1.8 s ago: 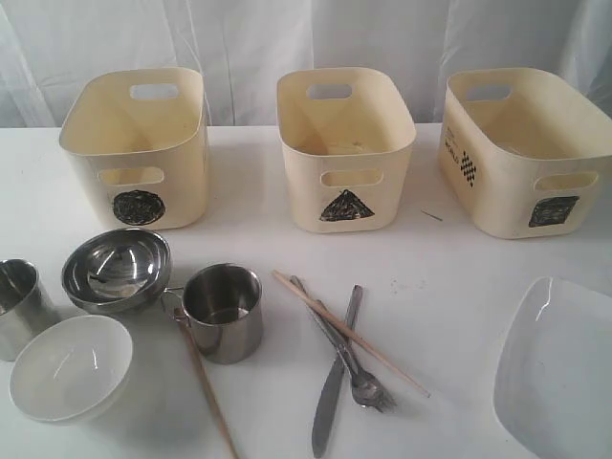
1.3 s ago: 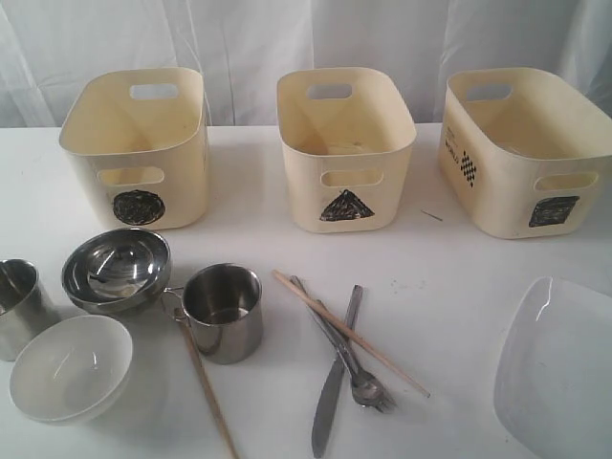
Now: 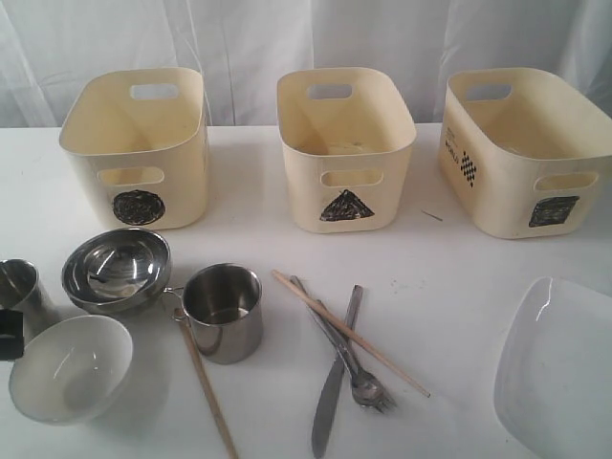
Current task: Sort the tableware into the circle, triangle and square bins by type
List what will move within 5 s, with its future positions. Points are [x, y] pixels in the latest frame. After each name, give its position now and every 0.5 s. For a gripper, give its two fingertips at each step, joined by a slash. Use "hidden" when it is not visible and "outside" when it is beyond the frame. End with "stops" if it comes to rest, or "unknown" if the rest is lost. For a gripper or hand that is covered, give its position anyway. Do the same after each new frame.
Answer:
white bowl: [72, 370] [72, 370] [52, 374] [59, 381] hidden hidden hidden [142, 166] [142, 168] stops
robot's left gripper: outside/[21, 294] [1, 345]/[45, 326] [18, 342]/[27, 338] [31, 350]/[41, 347] outside outside [152, 15]/[161, 18] outside outside outside outside

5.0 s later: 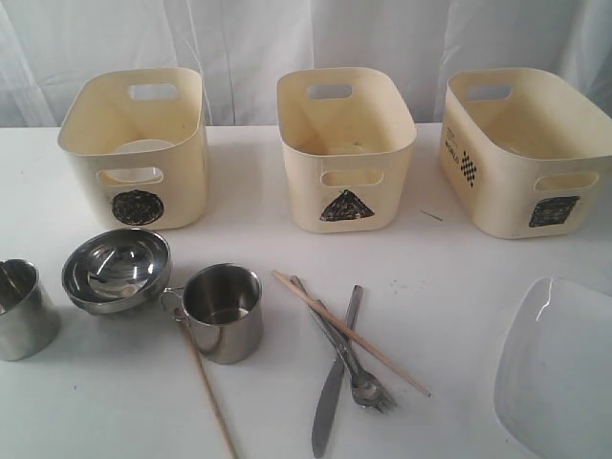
steel mug: [21, 310] [21, 310] [15, 313] [3, 270] hidden hidden [124, 104] [136, 152] stops
steel bowl: [117, 273] [117, 273] [117, 273] [117, 273] [117, 273] [117, 273] [117, 273] [117, 273] [117, 273] [106, 276] [54, 116]
robot's left gripper: outside outside/[10, 241] outside/[23, 246] outside outside outside outside outside [75, 189]/[133, 189] [116, 217]/[138, 218] outside/[5, 57]

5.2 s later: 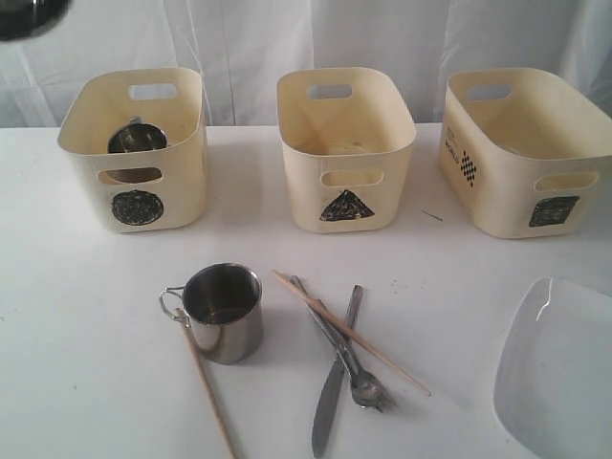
steel mug: [137, 152] [137, 152] [136, 153] [135, 155] [134, 156] [134, 156] [134, 156] [134, 156] [134, 156] [132, 169] [132, 169]
steel bowl: [25, 8] [91, 39] [124, 75] [149, 111] [163, 125] stops
steel mug: [221, 313] [221, 313] [221, 313] [221, 313] [221, 313] [221, 313] [182, 133] hidden [142, 92] [155, 137] [154, 137]
robot's left gripper: outside outside outside outside [155, 186]/[207, 172] [221, 213]/[262, 240] [223, 174]/[230, 179] outside [112, 3]/[122, 4] outside [85, 56]/[162, 83]

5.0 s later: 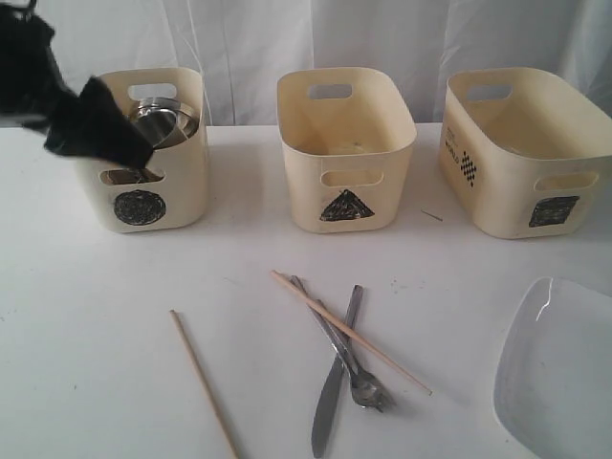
robot's left gripper: [85, 56]/[162, 83] [103, 248]/[185, 215] [37, 306]/[41, 306] outside outside outside outside outside outside stops

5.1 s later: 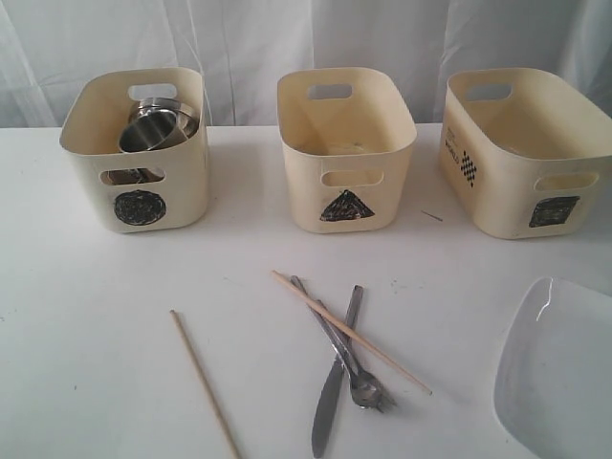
wooden chopstick: [351, 333] [351, 333] [351, 333] [351, 333] [351, 333] [351, 333] [350, 324] [343, 257] [335, 190] [334, 177] [334, 177]
robot's right gripper: outside outside [577, 296]/[577, 296] [364, 312]/[364, 312] [387, 355]/[408, 333] [364, 360]/[387, 342] [365, 351]/[369, 347] [335, 29]/[341, 28] [331, 84]/[356, 79] [351, 255]/[379, 251] [302, 342]/[330, 334]

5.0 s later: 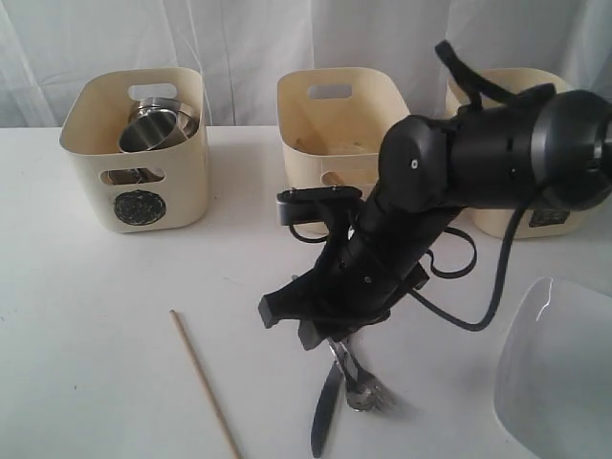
steel fork: [355, 359] [355, 359] [355, 359] [354, 358] [341, 294] [332, 196] [370, 62] [343, 132] hidden hidden hidden
steel spoon: [334, 349] [334, 349] [332, 348] [324, 349] [320, 350] [320, 350] [320, 350] [320, 350] [320, 350] [323, 349] [327, 347]
robot's right gripper: [304, 343]/[332, 335] [331, 349]/[356, 335] [343, 367]/[368, 355] [353, 363]/[356, 361] [357, 339]/[359, 337] [329, 186]/[332, 185] [362, 46]/[365, 45] [344, 108]/[364, 103] [357, 323]/[382, 316] [310, 349]/[332, 335] [316, 351]/[325, 346]

